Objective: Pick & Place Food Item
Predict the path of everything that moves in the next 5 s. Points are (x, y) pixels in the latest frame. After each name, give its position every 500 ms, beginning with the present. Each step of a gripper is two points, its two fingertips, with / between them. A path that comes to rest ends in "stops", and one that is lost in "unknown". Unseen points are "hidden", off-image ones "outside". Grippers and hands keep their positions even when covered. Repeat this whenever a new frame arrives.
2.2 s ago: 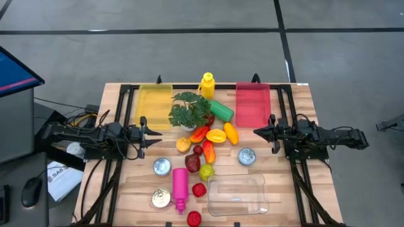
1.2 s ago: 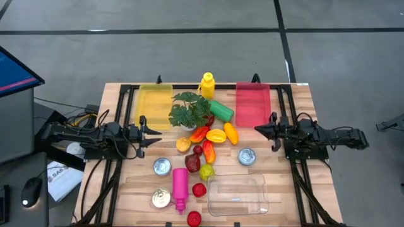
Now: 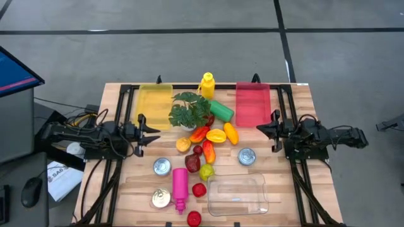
robot's right gripper: (257, 127)/(257, 127) (256, 126)/(256, 126) (257, 126)/(257, 126) (257, 126)/(257, 126) (257, 126)/(257, 126) (257, 124)/(257, 124) (258, 119)/(258, 119) (257, 119)/(257, 119) (252, 116)/(252, 116) (242, 120)/(242, 120) (235, 125)/(235, 125)

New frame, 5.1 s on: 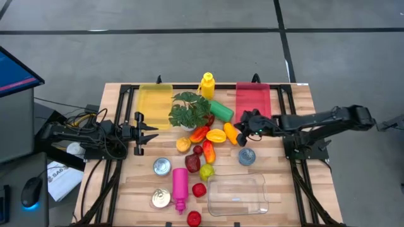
robot's right gripper: (234, 125)/(234, 125) (232, 131)/(232, 131) (229, 136)/(234, 129) (227, 137)/(235, 128) (228, 137)/(235, 128) (228, 137)/(236, 128) (227, 137)/(236, 128) (228, 140)/(236, 131) stops

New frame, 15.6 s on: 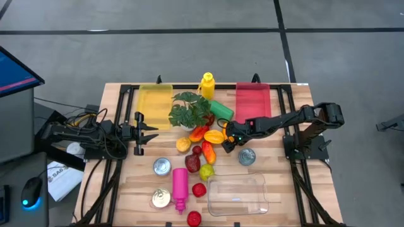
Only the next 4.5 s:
yellow mango: (229, 132) (229, 131) (225, 131) (223, 131) (222, 132) (221, 132) (224, 127) (226, 123) (235, 111) (249, 102)
yellow star fruit: (214, 137) (214, 137) (211, 138) (210, 138) (208, 140) stops
robot's right gripper: (225, 147)/(234, 141) (225, 145)/(234, 139) (223, 141)/(233, 137) (219, 131)/(230, 128) (217, 133)/(228, 129) (215, 133)/(225, 129) (218, 132)/(226, 129) (221, 125)/(228, 120) (229, 114)/(236, 109) (244, 103)/(252, 99)

